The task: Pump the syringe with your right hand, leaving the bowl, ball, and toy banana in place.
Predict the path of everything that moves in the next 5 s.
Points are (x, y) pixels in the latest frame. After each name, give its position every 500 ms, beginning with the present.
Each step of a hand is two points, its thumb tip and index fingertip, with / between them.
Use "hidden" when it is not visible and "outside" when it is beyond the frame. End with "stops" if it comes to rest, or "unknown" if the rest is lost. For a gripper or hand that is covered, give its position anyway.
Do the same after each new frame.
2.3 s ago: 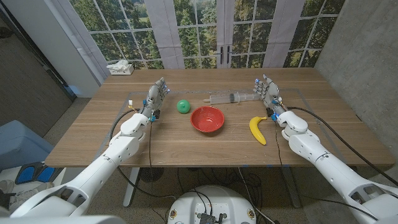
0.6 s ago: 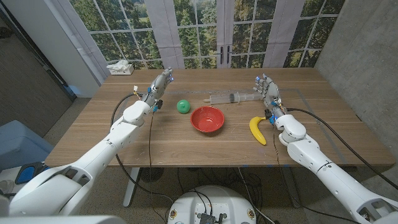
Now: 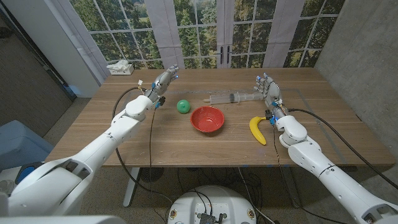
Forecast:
left robot hand: (176, 75)/(177, 65) (182, 74)/(184, 65) (187, 73)/(190, 64) (191, 72)/(195, 64) (195, 72)/(199, 65) (200, 72)/(204, 66) (204, 73)/(209, 67) (207, 75)/(212, 70) (211, 77)/(215, 72) (214, 80)/(219, 75) (217, 83)/(222, 79)
right robot hand: (258, 77)/(265, 73) (259, 77)/(266, 73) (261, 77)/(267, 74) (262, 77)/(268, 74) (263, 78)/(270, 75) (264, 78)/(271, 75) (265, 78)/(272, 75) (267, 78)/(274, 76) (268, 78)/(275, 76) (270, 79)/(277, 76) (271, 80)/(279, 77)

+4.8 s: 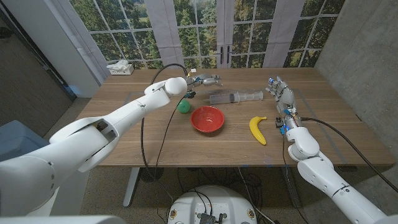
left robot hand: (216, 82)/(221, 78) (218, 85)/(223, 81) (220, 88)/(224, 84) (221, 90)/(226, 87) (222, 92)/(227, 90) (221, 95)/(228, 93) (220, 96)/(227, 95) (218, 98)/(227, 96) (217, 101)/(225, 95) stops
right robot hand: (271, 79)/(278, 77) (272, 81)/(280, 78) (273, 82)/(282, 79) (275, 82)/(284, 80) (276, 83)/(286, 81) (278, 84)/(288, 81) stops

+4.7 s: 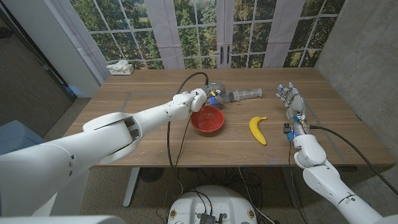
large clear plastic syringe: (235, 96) (236, 92) (239, 86) (241, 83) (243, 82) (245, 82) (248, 82) (249, 84) (250, 86) (249, 88) (248, 89)
left robot hand: (216, 102)/(225, 95) (218, 98)/(226, 91) (222, 94)/(228, 85) (223, 91)/(229, 82) (223, 91)/(229, 80) (225, 91)/(230, 80) (226, 93)/(231, 81) (227, 95)/(233, 83) (227, 99)/(234, 86) (225, 102)/(233, 88) (223, 104)/(231, 90)
right robot hand: (280, 86)/(290, 83) (280, 85)/(290, 82) (282, 85)/(292, 81) (284, 86)/(293, 82) (287, 90)/(297, 85) (292, 92)/(302, 87) (297, 96)/(307, 91) (300, 98)/(312, 94) (302, 100)/(314, 95) (303, 98)/(315, 93) (305, 90)/(316, 84)

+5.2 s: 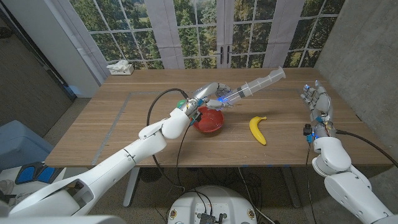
right robot hand: (306, 86)/(317, 81) (308, 78)/(318, 72) (306, 71)/(315, 65) (301, 63)/(309, 56) (294, 57)/(301, 50) (287, 54)/(291, 47) (279, 53)/(282, 47) (272, 54)/(274, 48) (267, 56)/(267, 49) (261, 57)/(261, 51) (257, 58)/(256, 52)

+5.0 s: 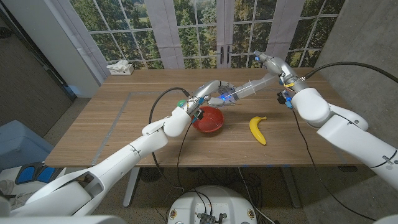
large clear plastic syringe: (247, 90) (245, 90) (243, 90) (241, 91) (239, 92) (237, 93) stops
right robot hand: (256, 58)/(256, 52) (252, 60)/(251, 53) (250, 60)/(249, 53) (246, 61)/(245, 55) (242, 63)/(241, 57) (239, 66)/(238, 60) (236, 68)/(235, 62) (234, 68)/(233, 63) stops

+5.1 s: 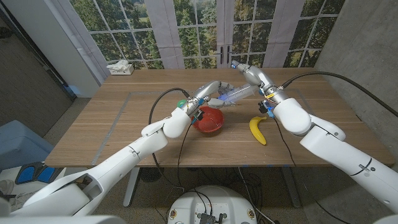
large clear plastic syringe: (235, 95) (236, 94) (233, 92) (230, 88) (227, 84) (223, 82) (220, 82) (218, 85) (217, 89) (215, 93) (214, 95)
left robot hand: (225, 102)/(233, 87) (225, 101)/(233, 87) (223, 100)/(231, 85) (220, 95)/(227, 82) (217, 91)/(224, 78) (215, 89)/(220, 76) (212, 88)/(218, 77) (210, 90)/(216, 79) (209, 94)/(214, 84) (208, 98)/(213, 88) (206, 100)/(212, 90)
right robot hand: (233, 67)/(233, 62) (239, 60)/(243, 55) (250, 55)/(257, 50) (256, 58)/(266, 52) (263, 60)/(274, 55) (267, 63)/(280, 59) (268, 68)/(280, 63) (268, 70)/(280, 66) stops

